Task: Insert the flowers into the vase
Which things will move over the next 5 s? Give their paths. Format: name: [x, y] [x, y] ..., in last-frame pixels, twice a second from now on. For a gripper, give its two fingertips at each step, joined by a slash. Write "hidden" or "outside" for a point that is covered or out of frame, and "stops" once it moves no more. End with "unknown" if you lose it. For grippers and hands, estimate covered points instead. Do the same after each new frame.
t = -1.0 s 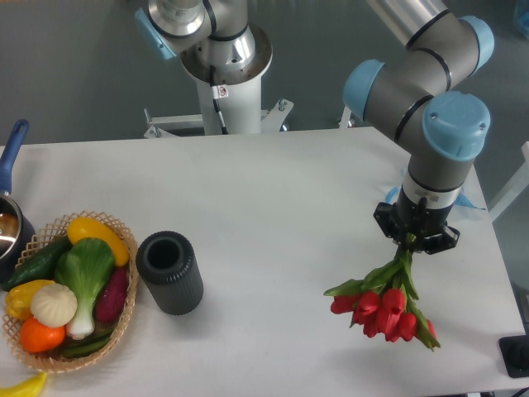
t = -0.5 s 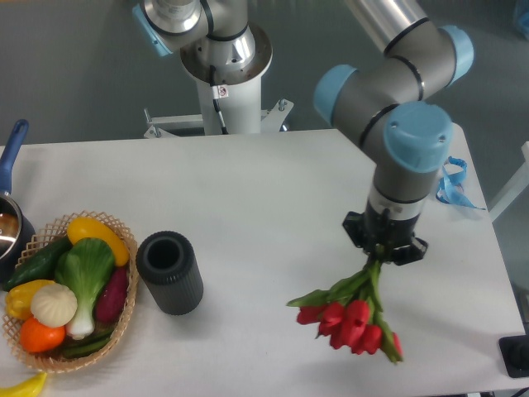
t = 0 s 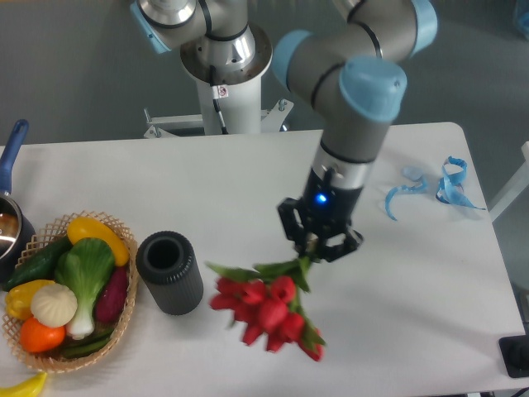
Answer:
red tulip bouquet: [271, 303] [182, 248] [159, 204] [148, 192] [126, 199] [108, 208] [113, 212] [132, 223] [146, 234] [139, 233] [137, 230]
gripper: [305, 264]/[305, 264] [217, 244]/[217, 244] [176, 225]/[175, 224] [158, 233]/[157, 231] [141, 235]/[140, 232] [122, 243]/[121, 240] [128, 245]/[126, 240] [154, 249]/[149, 241] [174, 264]/[153, 228] [193, 265]/[166, 223] [236, 260]/[204, 221]

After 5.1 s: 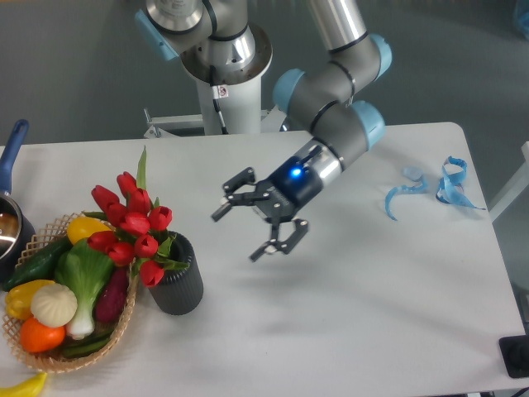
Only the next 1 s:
gripper: [246, 258]/[211, 220] [347, 247]/[300, 217] [393, 242]/[346, 224]

